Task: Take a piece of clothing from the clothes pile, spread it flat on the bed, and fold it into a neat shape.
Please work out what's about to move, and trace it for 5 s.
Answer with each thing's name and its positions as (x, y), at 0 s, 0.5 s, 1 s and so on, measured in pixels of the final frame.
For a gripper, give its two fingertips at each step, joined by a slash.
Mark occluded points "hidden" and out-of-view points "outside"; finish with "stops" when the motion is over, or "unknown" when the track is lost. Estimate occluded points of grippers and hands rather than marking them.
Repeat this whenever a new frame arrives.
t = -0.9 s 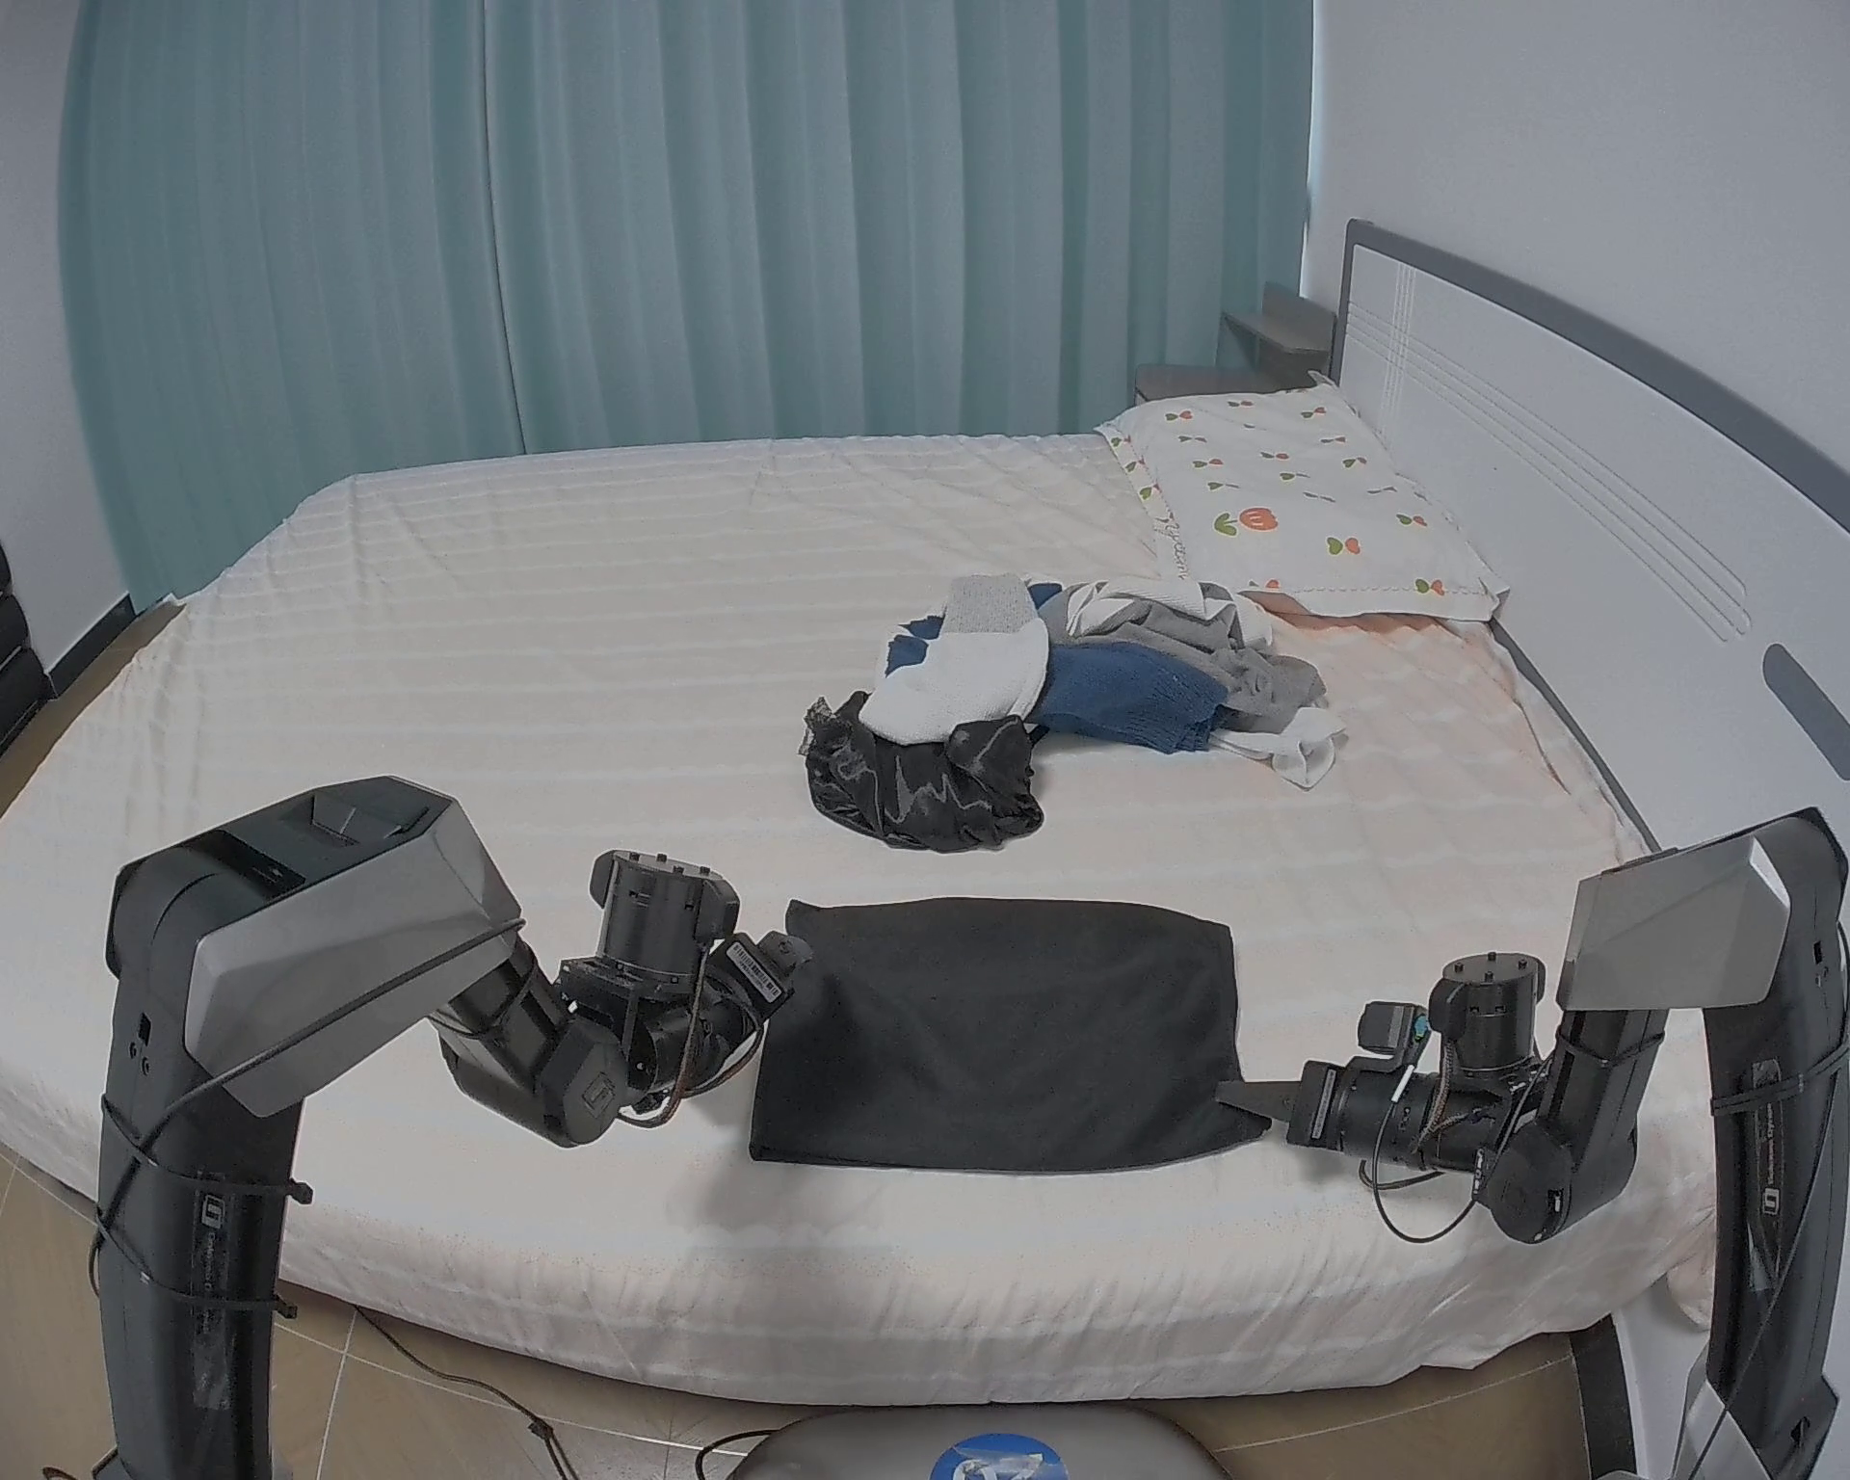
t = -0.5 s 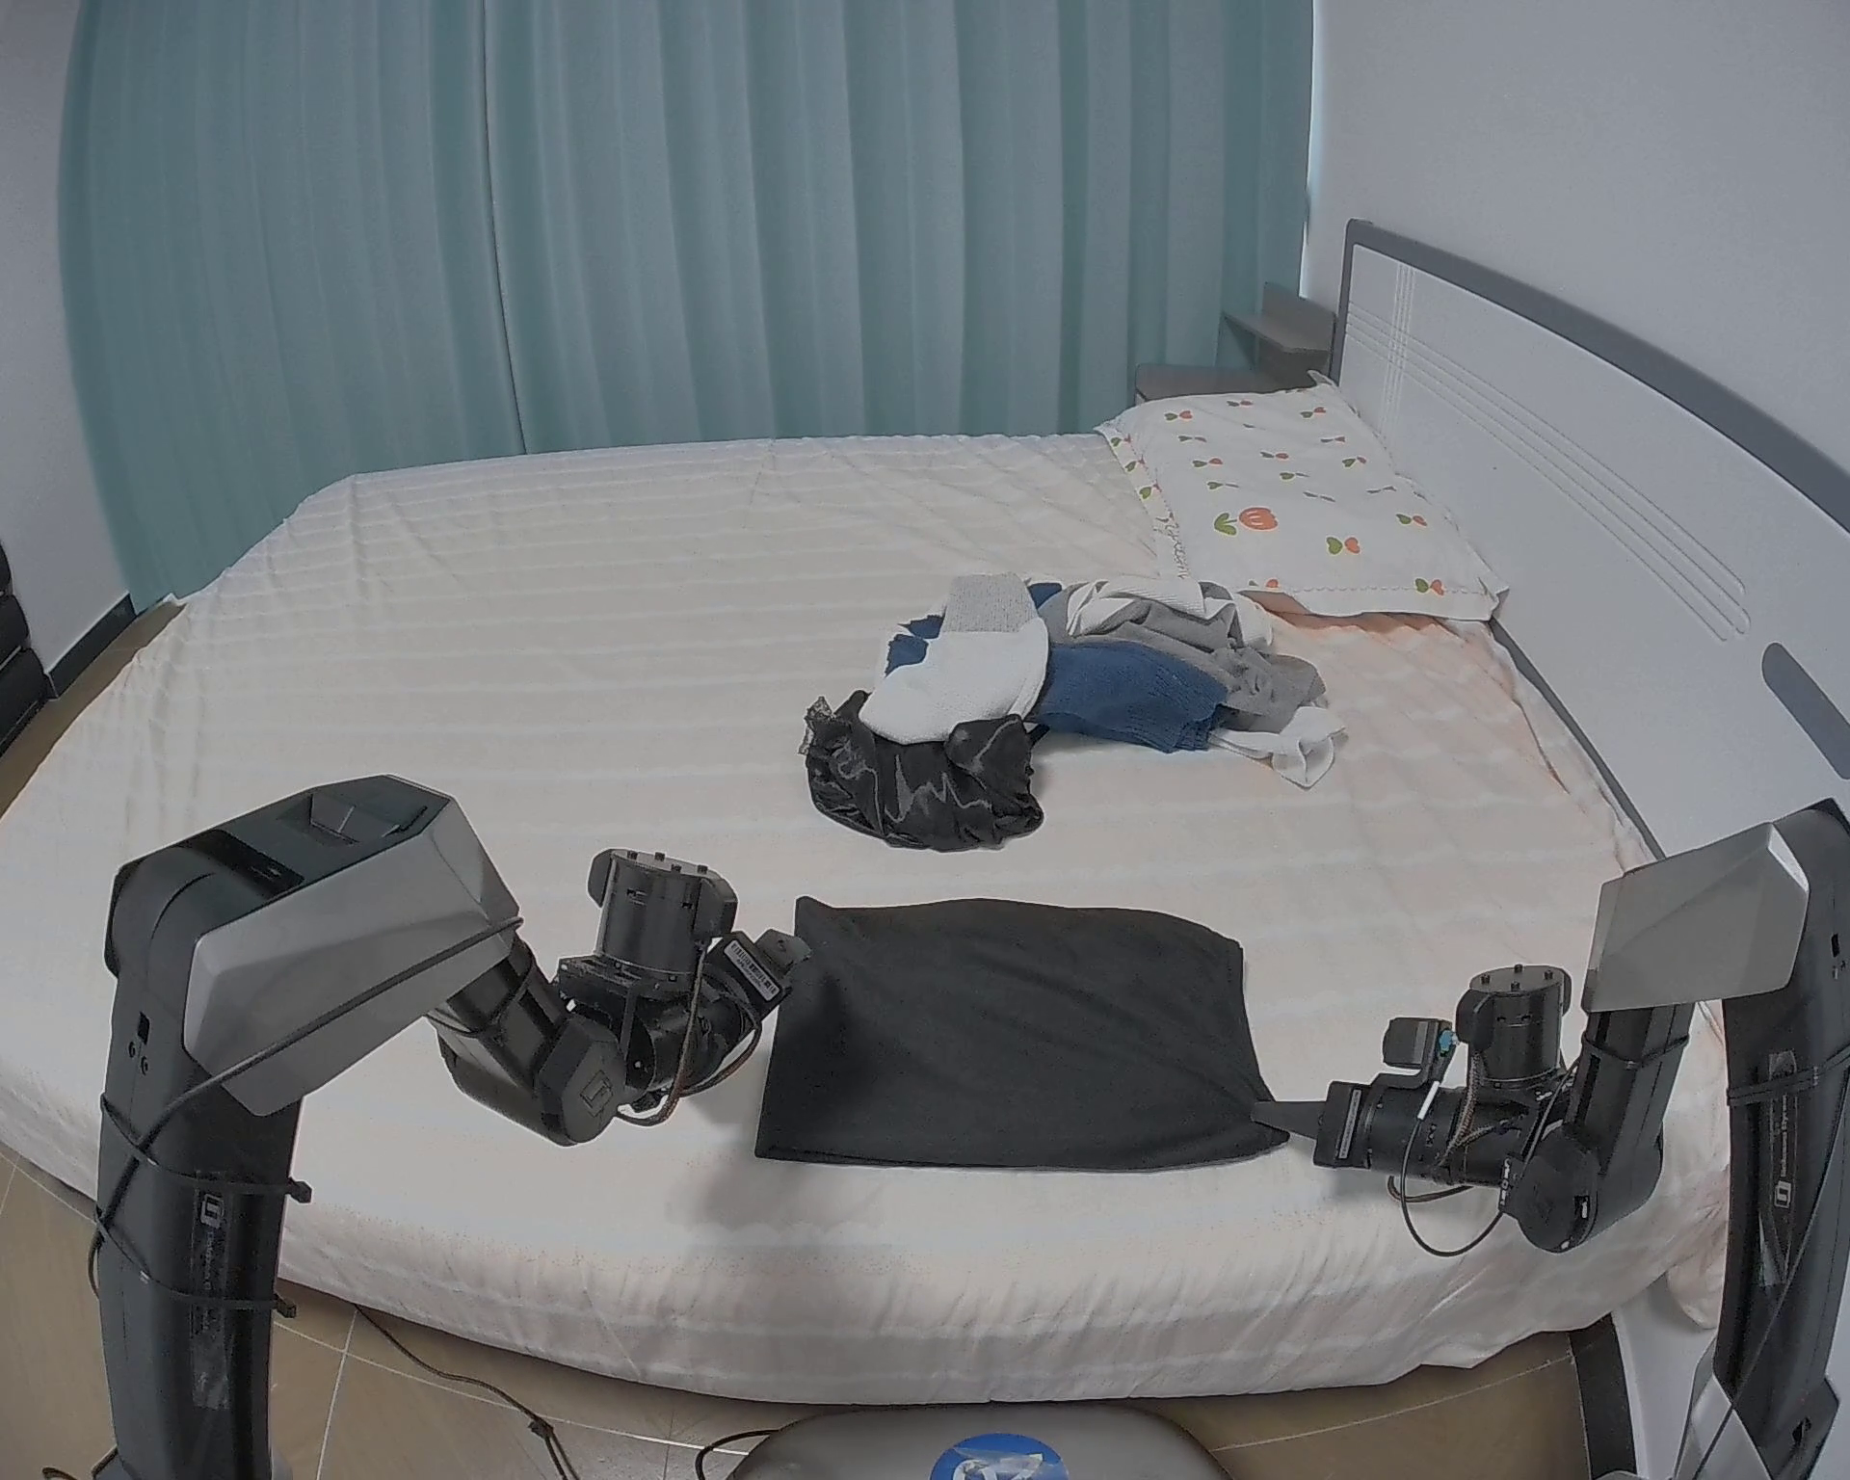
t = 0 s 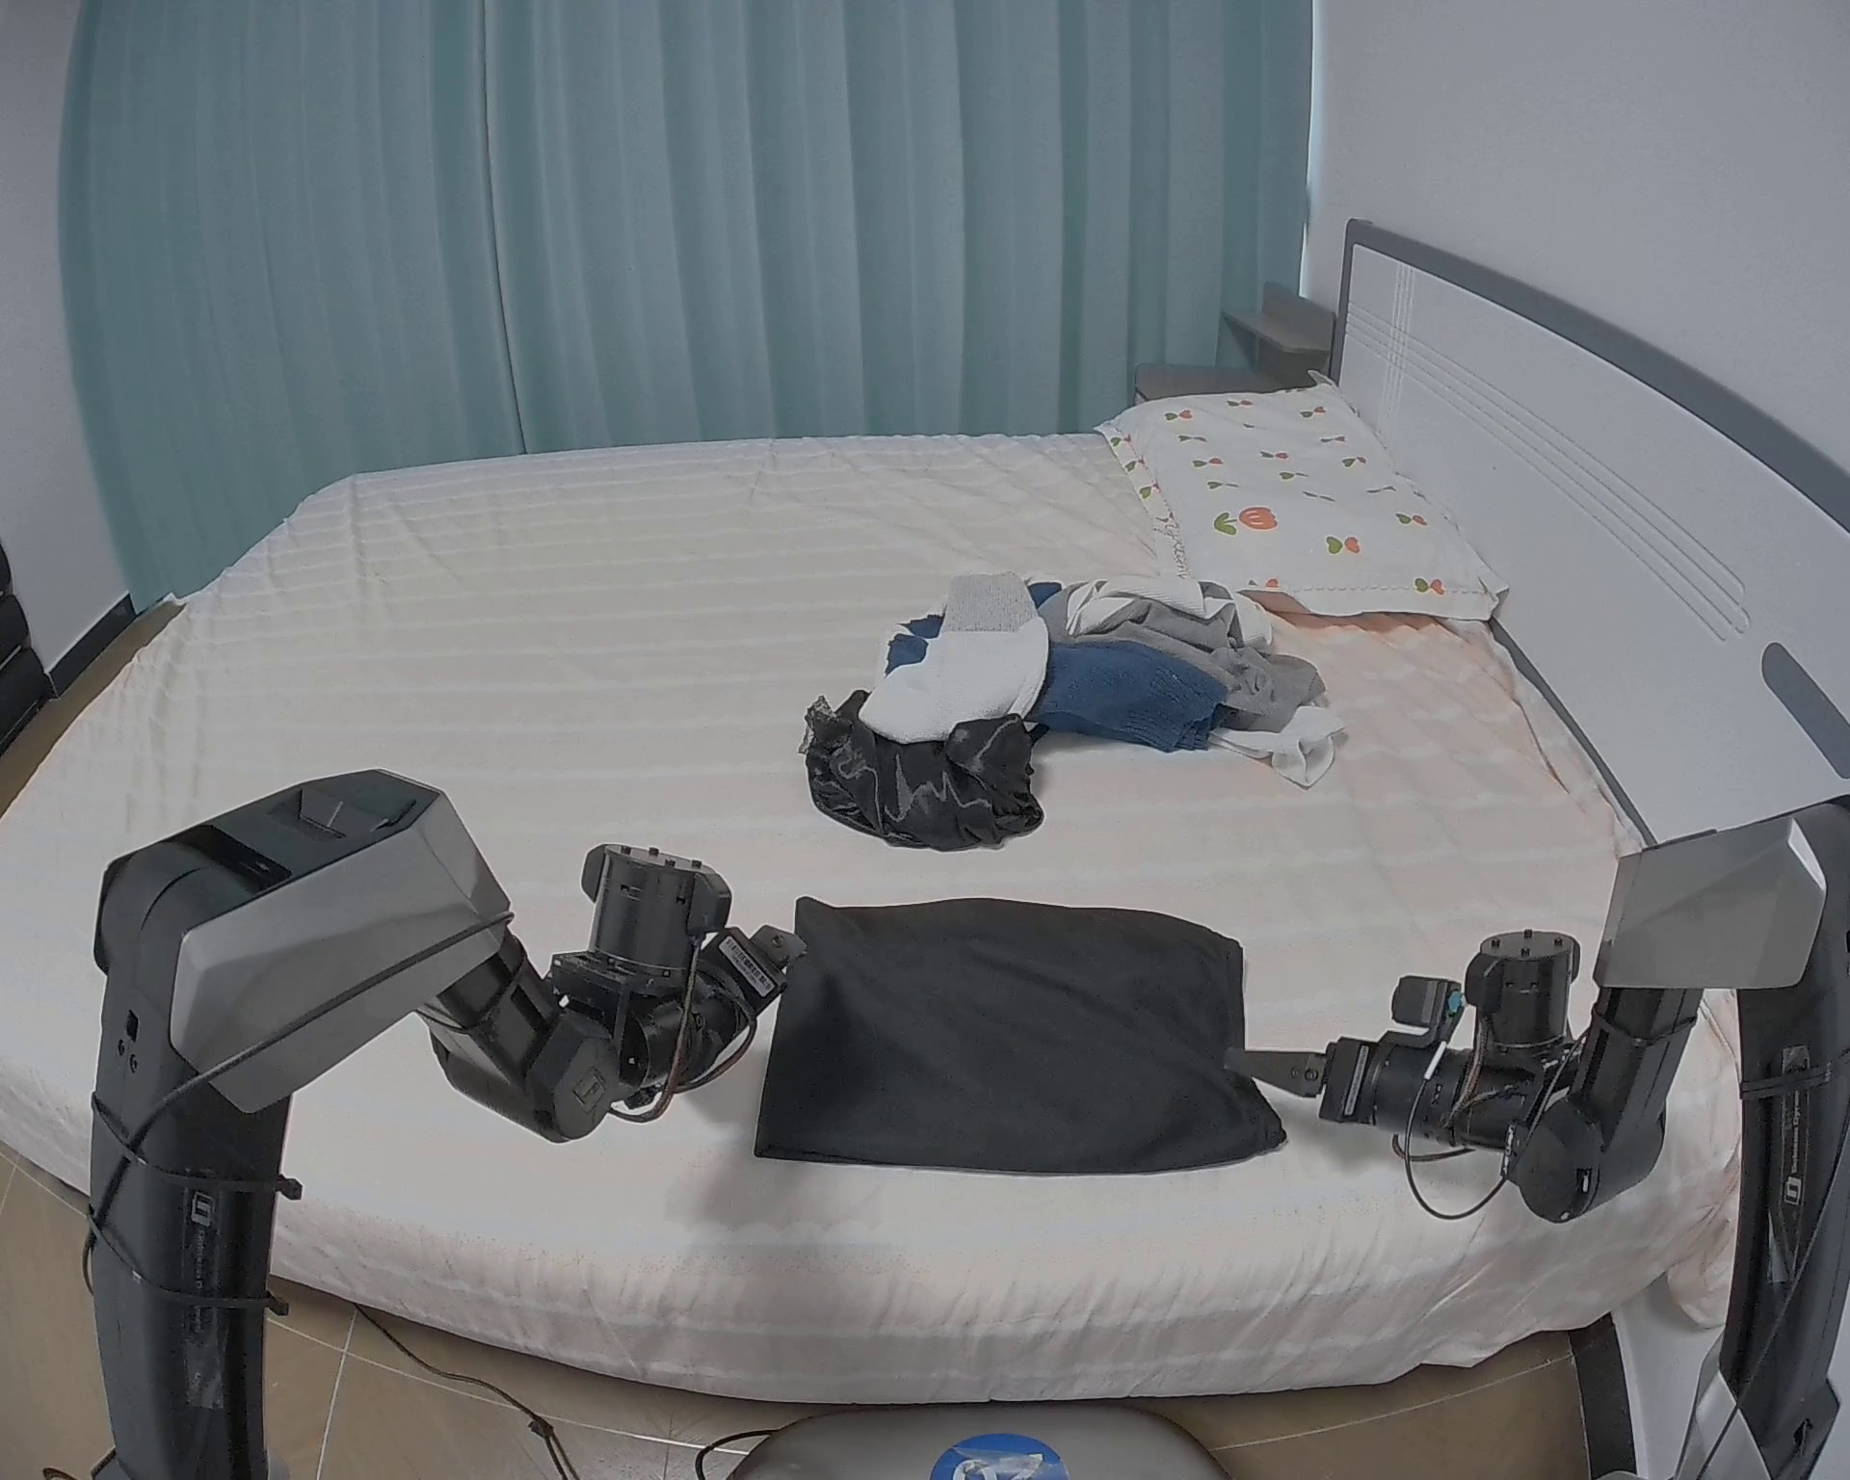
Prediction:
robot's left gripper: (708, 1031)/(795, 945) (612, 904)/(709, 812) (421, 813)/(521, 702) (152, 876)/(264, 802) outside/(101, 898) outside outside/(3, 1126) outside/(81, 1206) outside/(102, 1206) (83, 1231)/(215, 1301) (82, 1233)/(210, 1296)
robot's right gripper: (1234, 1047)/(1302, 1056) (1330, 905)/(1409, 932) (1478, 799)/(1555, 836) (1625, 865)/(1697, 876) (1665, 1120)/(1745, 1075) (1652, 1337)/(1757, 1228) (1758, 1216)/outside (1747, 1254)/outside (1746, 1241)/outside (1739, 1245)/(1836, 1180) (1739, 1246)/(1836, 1180)

